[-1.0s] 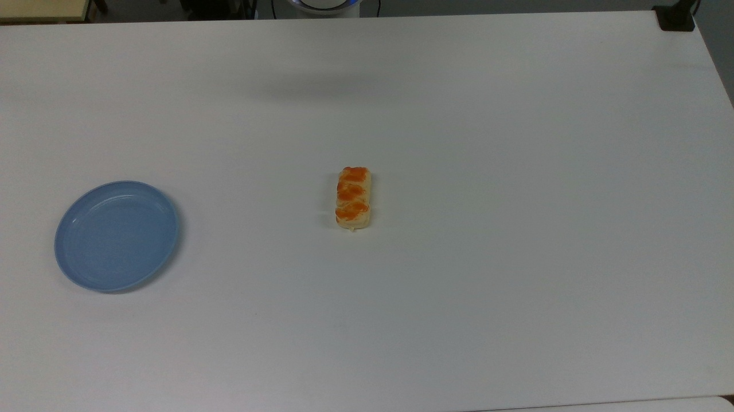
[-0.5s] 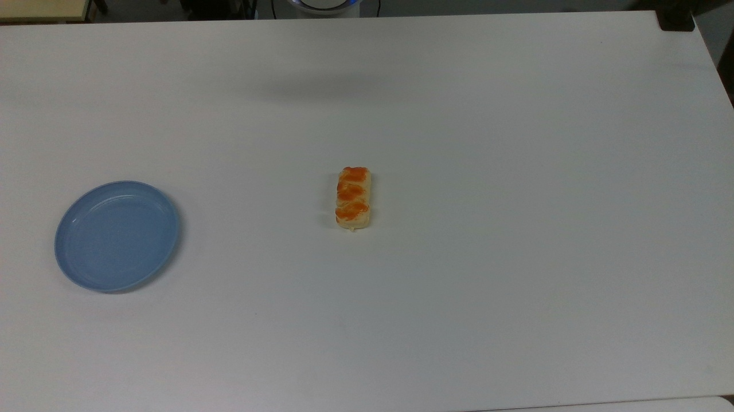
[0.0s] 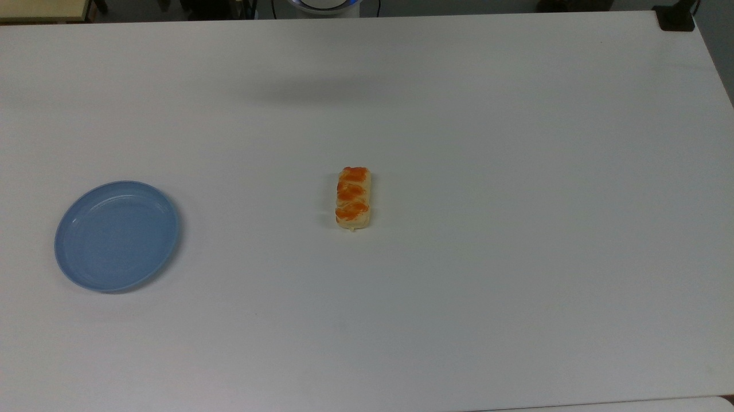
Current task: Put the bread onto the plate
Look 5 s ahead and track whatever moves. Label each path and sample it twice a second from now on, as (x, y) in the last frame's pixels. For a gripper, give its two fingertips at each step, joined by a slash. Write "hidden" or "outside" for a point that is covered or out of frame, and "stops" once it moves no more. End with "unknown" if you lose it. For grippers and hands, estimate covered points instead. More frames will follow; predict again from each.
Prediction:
golden bread loaf: (353, 198) (353, 198) (353, 198) (353, 198) (353, 198) (336, 196) (264, 178) (169, 165) (129, 189) (115, 214) (116, 223)
gripper: (169, 9)/(234, 14) (199, 69)/(261, 66) (278, 132)/(335, 133) (321, 175)/(373, 180) (319, 191)/(369, 199) (331, 207)/(367, 213) (259, 181)/(278, 185) (137, 159)/(158, 158) (119, 198)/(137, 196) (99, 222)/(116, 223) (108, 233)/(133, 233)

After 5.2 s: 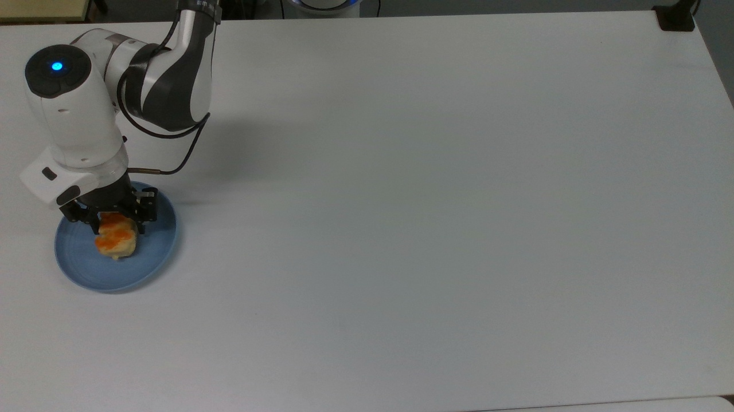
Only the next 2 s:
gripper: (99, 232)/(139, 232) (51, 204)/(111, 213) (52, 68)/(111, 80) outside outside

